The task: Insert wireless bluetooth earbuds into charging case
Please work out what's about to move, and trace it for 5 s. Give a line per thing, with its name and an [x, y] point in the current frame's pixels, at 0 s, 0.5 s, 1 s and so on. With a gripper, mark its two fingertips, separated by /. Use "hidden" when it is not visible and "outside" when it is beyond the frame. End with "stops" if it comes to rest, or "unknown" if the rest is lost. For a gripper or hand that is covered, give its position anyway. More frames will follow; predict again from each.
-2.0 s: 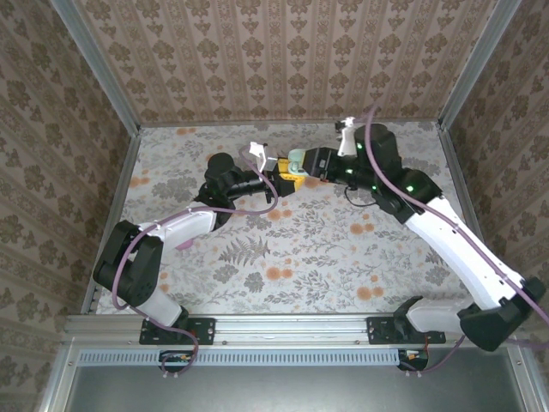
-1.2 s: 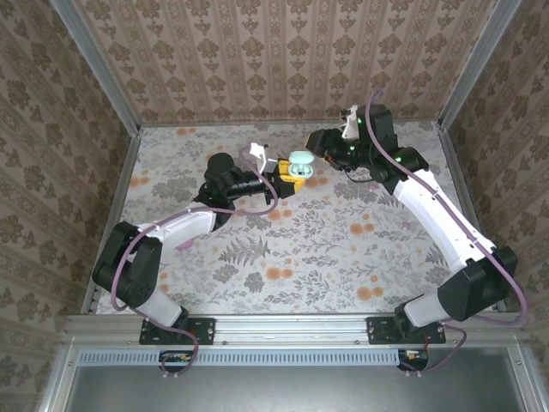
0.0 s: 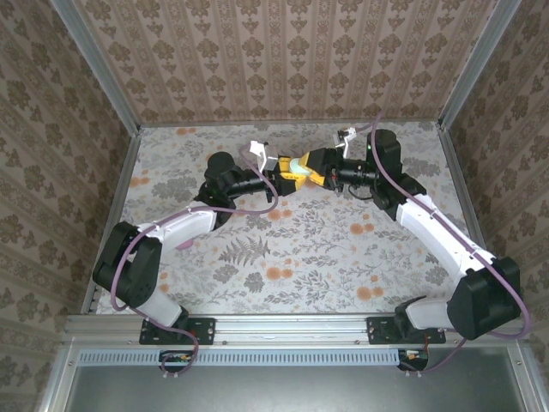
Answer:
mint green charging case: [299, 167] [299, 167] [300, 178] [297, 186] [295, 191] stops
pink charging case: [183, 242] [183, 242] hidden [183, 242] [183, 242] [183, 242] [183, 242] [183, 242] [197, 240] [215, 238] [223, 239]
robot's left gripper: [304, 166]/[306, 174] [302, 162]/[307, 178] [271, 167]/[283, 181] [214, 184]/[230, 185] [185, 204]/[200, 196] [174, 213]/[190, 202] [168, 223]/[184, 210] [170, 240]/[187, 227] [182, 240]/[198, 229] [214, 230]/[228, 224] [206, 220]/[218, 212]
robot's right gripper: [299, 162]/[303, 170] [303, 163]/[305, 168] [301, 173]/[305, 178] [293, 180]/[297, 184] [293, 188]/[297, 192] [294, 190]/[303, 195] [298, 188]/[313, 194] [303, 176]/[318, 182] [304, 181]/[319, 187] [285, 211]/[300, 211] [243, 252]/[255, 236]

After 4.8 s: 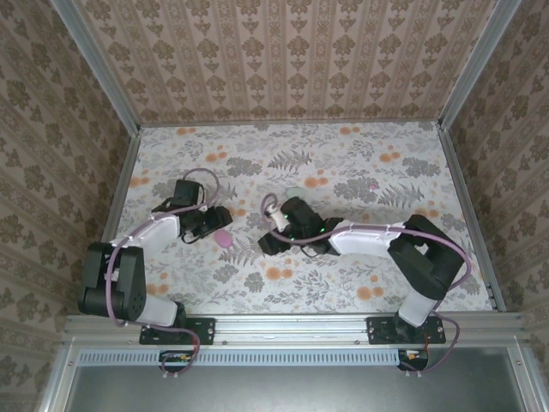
pink charging case: [223, 239] [224, 239] [226, 241] [239, 232] [268, 210] [291, 191] [293, 188] [294, 186] [295, 182] stops
robot's left gripper: [216, 226]/[229, 219] [185, 213]/[197, 203] [179, 216]/[190, 205] [190, 210]/[201, 200] [245, 170]/[255, 169] [281, 185]/[286, 186] [287, 188]/[291, 188] [290, 185]/[292, 184] [290, 181]/[292, 180] stops
robot's right gripper: [261, 242]/[274, 231] [225, 252]/[238, 234] [220, 246]/[228, 232] [240, 239]/[246, 230] [281, 204]/[285, 192] [288, 201]/[293, 188] [288, 198]/[293, 185] [290, 197]/[297, 180] [294, 194]/[301, 178] [293, 191]/[300, 177] [292, 193]/[297, 183]

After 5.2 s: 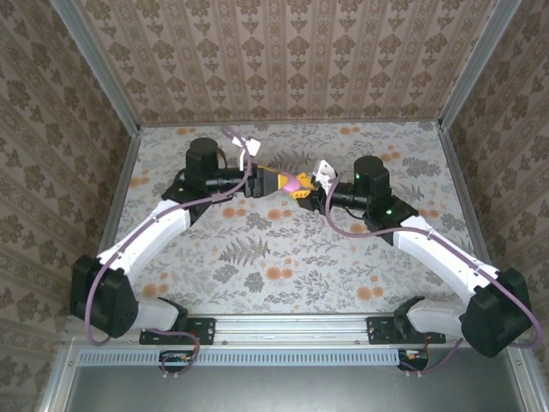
robot's left gripper: [281, 174]/[287, 178] [274, 178]/[277, 197] [278, 175]/[281, 195] [284, 179]/[285, 196] [286, 181]/[287, 197] [287, 181]/[288, 197] [287, 182]/[288, 195] [287, 182]/[288, 194] [287, 182]/[288, 193] [287, 182]/[288, 191] [287, 177]/[289, 186]
robot's right gripper: [291, 192]/[295, 182] [295, 192]/[296, 184] [295, 194]/[295, 186] [294, 194]/[295, 186] [293, 194]/[294, 185] [293, 193]/[294, 184] [292, 192]/[294, 183] [292, 192]/[294, 183] [292, 192]/[293, 183] [291, 193]/[293, 181] [293, 188]/[300, 171]

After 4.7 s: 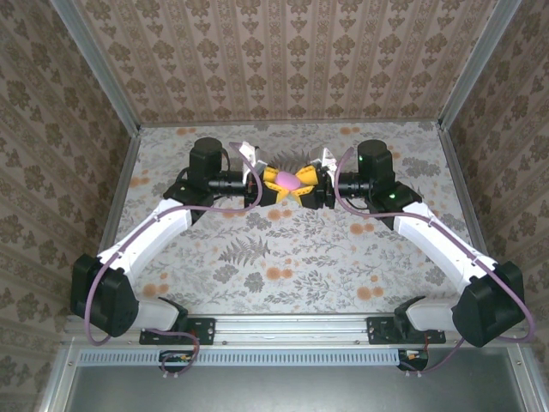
pink charging case: [288, 180] [286, 169] [286, 160] [285, 156] stops
robot's left gripper: [287, 181]/[289, 190] [286, 172]/[289, 181] [285, 156]/[288, 165] [285, 155]/[289, 163] [286, 155]/[289, 163] [289, 158]/[291, 166] [288, 157]/[291, 165] [288, 157]/[291, 165] stops
robot's right gripper: [292, 192]/[294, 178] [296, 181]/[304, 167] [298, 168]/[306, 164] [294, 163]/[302, 159] [293, 161]/[302, 157] [293, 152]/[302, 148] [296, 167]/[306, 158] [297, 165]/[307, 157] [297, 150]/[308, 143] [296, 144]/[310, 140] [376, 141]/[384, 145]

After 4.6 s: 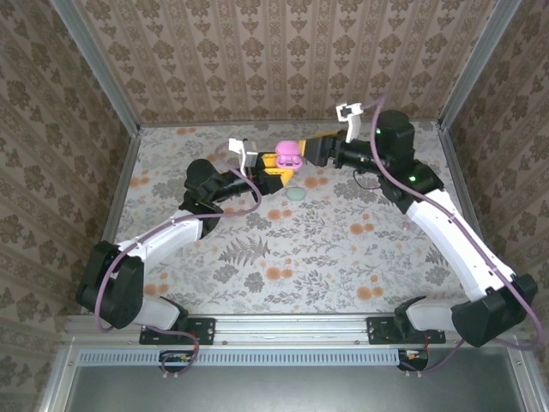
pink charging case: [289, 155] [288, 156] [286, 157] [285, 157] [284, 157] [283, 157] [279, 157] [271, 158] [267, 157] stops
pink earbud: [373, 186] [373, 186] [373, 186] [373, 186] [373, 186] [370, 192] [358, 205] [334, 220] [325, 227] stops
robot's left gripper: [290, 160]/[292, 168] [288, 161]/[291, 169] [286, 162]/[289, 170] [285, 162]/[288, 170] [284, 161]/[287, 169] [283, 162]/[286, 170] [281, 163]/[285, 171] [270, 162]/[274, 170] [268, 163]/[272, 171] stops
robot's right gripper: [301, 142]/[314, 137] [385, 156]/[393, 161] [369, 171]/[380, 177] [368, 181]/[379, 185] [369, 185]/[378, 187] [368, 188]/[375, 190] [350, 207]/[356, 207] [320, 228]/[328, 224] [322, 221]/[335, 218] [318, 226]/[332, 226] [323, 230]/[336, 230]

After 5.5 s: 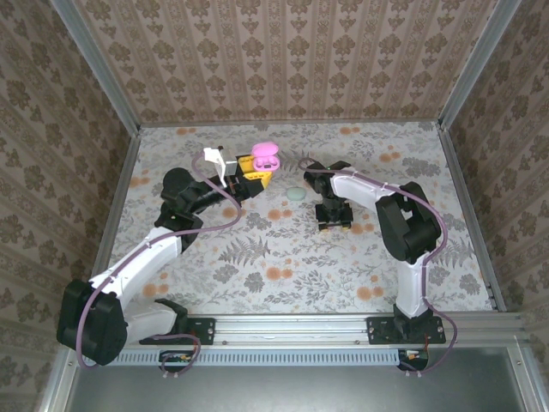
pink earbud: [329, 227] [329, 227] [328, 227] [327, 227] [327, 227] [327, 227] [329, 228] [329, 228] [329, 228] [322, 222] [312, 213]
robot's right gripper: [328, 230]/[341, 229] [329, 230]/[343, 229] [323, 229]/[336, 230] [317, 222]/[329, 223] [319, 224]/[330, 223] [323, 228]/[331, 226] [325, 228]/[333, 226] [324, 228]/[333, 225] [326, 229]/[334, 226] stops

